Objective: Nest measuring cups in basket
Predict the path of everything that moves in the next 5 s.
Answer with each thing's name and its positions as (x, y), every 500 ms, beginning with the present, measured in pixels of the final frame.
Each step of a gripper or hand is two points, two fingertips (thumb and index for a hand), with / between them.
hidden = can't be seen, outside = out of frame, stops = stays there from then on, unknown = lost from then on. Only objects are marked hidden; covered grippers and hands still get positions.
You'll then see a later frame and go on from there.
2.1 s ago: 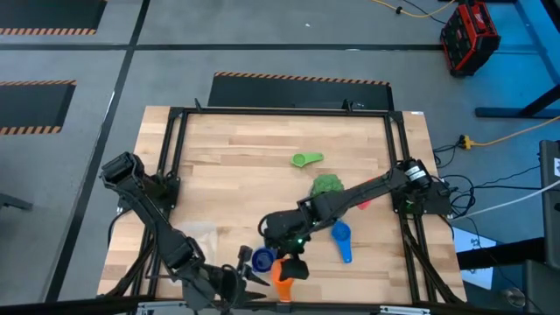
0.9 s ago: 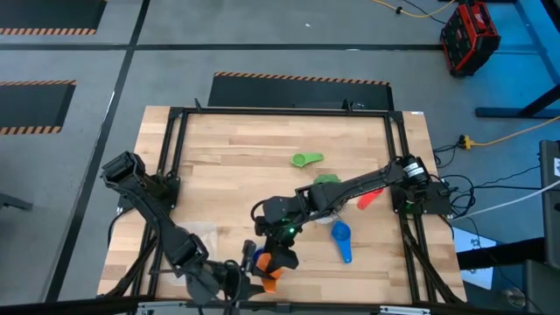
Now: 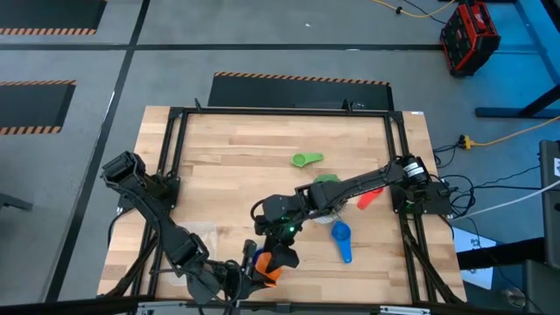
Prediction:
orange measuring cup: (269, 268) (268, 268) (268, 273) (268, 272) (268, 273) (267, 278) (267, 280) (275, 278) (274, 261) (270, 262) (268, 260)
robot's left gripper: (276, 283)/(276, 283) (276, 282)/(276, 282) (274, 287)/(274, 287) (275, 287)/(275, 287) (275, 287)/(275, 287) (273, 291)/(273, 291) (274, 293)/(274, 293) (286, 279)/(286, 279) (283, 262)/(283, 262) stops
robot's right gripper: (268, 273)/(265, 258) (269, 272)/(265, 256) (268, 267)/(264, 251) (265, 265)/(261, 248) (268, 268)/(263, 251) (271, 251)/(266, 233) (304, 235)/(299, 212) (334, 251)/(329, 228) (350, 264)/(345, 242) stops

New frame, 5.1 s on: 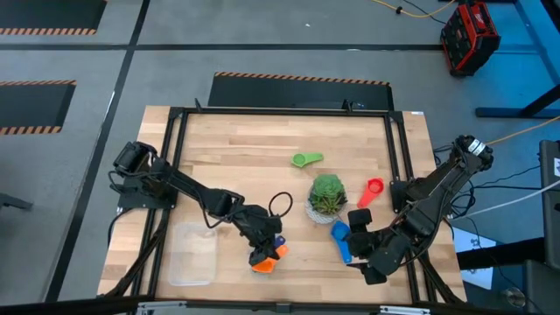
robot's left gripper: (278, 260)/(278, 260) (277, 258)/(277, 258) (277, 255)/(277, 259) (278, 248)/(279, 255) (280, 243)/(280, 250) (279, 235)/(281, 242) (275, 225)/(277, 232) (269, 224)/(272, 231) (267, 230)/(270, 237) (268, 234)/(272, 241) (270, 234)/(273, 241)
robot's right gripper: (348, 264)/(343, 242) (347, 265)/(342, 242) (347, 265)/(342, 242) (347, 265)/(342, 242) (347, 265)/(342, 242) (332, 284)/(325, 261) (310, 292)/(303, 270) (297, 287)/(290, 267) (289, 276)/(284, 256) (287, 270)/(282, 251) (287, 270)/(282, 250)

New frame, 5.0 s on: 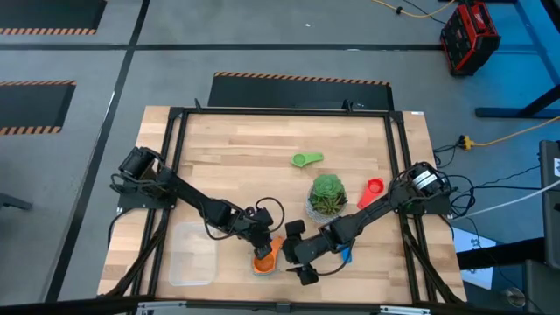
blue measuring cup: (342, 239) (342, 239) (342, 239) (342, 239) (342, 239) (343, 239) (346, 240) (349, 241) (345, 247) (339, 255) (338, 256)
robot's right gripper: (287, 270)/(282, 250) (308, 277)/(301, 257) (335, 268)/(332, 246) (355, 246)/(356, 225) (349, 228)/(354, 212) (344, 231)/(349, 216) (346, 229)/(351, 216) (348, 229)/(349, 225) (341, 235)/(341, 234) (333, 243)/(333, 242) (331, 244)/(331, 243)

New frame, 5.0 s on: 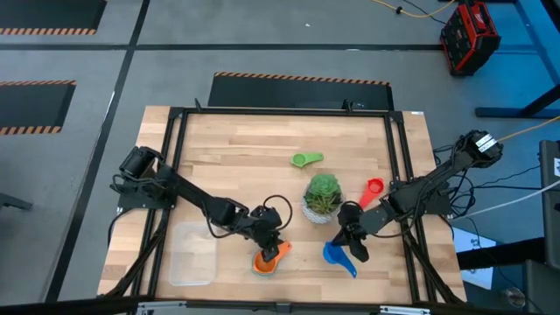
blue measuring cup: (338, 256) (342, 265) (337, 273) (321, 272) (304, 262) (300, 261) (302, 263) stops
robot's left gripper: (281, 235)/(283, 242) (281, 235)/(283, 242) (281, 235)/(284, 243) (291, 253)/(293, 258) (291, 260)/(294, 264) (288, 265)/(290, 269) (289, 263)/(292, 267) (289, 263)/(292, 266) (288, 261)/(291, 265) stops
robot's right gripper: (331, 244)/(331, 243) (338, 255)/(338, 254) (329, 261)/(329, 261) (312, 265)/(312, 264) (297, 252)/(297, 251) (295, 252)/(295, 252) (295, 255)/(295, 254) (292, 254)/(292, 254) stops

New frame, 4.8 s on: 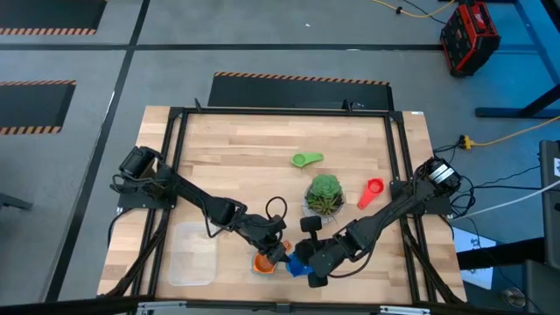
blue measuring cup: (300, 266) (300, 266) (300, 267) (299, 270) (290, 277) (277, 260) stops
robot's left gripper: (289, 261)/(290, 262) (289, 262)/(289, 262) (290, 262)/(290, 262) (289, 263)/(289, 263) (276, 272)/(276, 272) (263, 263)/(263, 263) (263, 261)/(263, 261) (262, 261)/(262, 261) (262, 264)/(262, 264) stops
robot's right gripper: (293, 251)/(293, 251) (293, 253)/(293, 253) (294, 258)/(293, 252) (300, 261)/(298, 253) (316, 261)/(313, 253) (314, 262)/(312, 254) (314, 262)/(311, 254) (314, 263)/(311, 254) (313, 263)/(310, 255) (306, 268)/(303, 260) (299, 275)/(296, 267)

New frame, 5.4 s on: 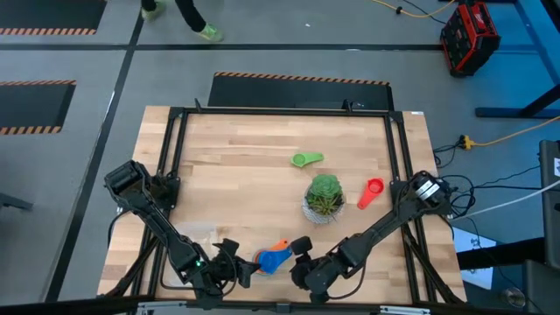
human hand on the right: outside outside outside outside outside (436, 32)/(436, 44) (347, 8)/(347, 20) outside outside outside outside
robot's left gripper: (261, 266)/(261, 266) (261, 267)/(261, 267) (259, 273)/(260, 274) (260, 273)/(262, 274) (259, 277)/(262, 280) (271, 248)/(274, 251) (271, 234)/(275, 237) stops
robot's right gripper: (293, 279)/(291, 271) (286, 270)/(284, 262) (284, 268)/(283, 261) (284, 268)/(283, 261) (284, 268)/(283, 261) (285, 269)/(284, 261) (283, 262)/(281, 255) (281, 258)/(280, 250) (298, 262)/(296, 254) (352, 250)/(349, 243) (372, 207)/(373, 199)

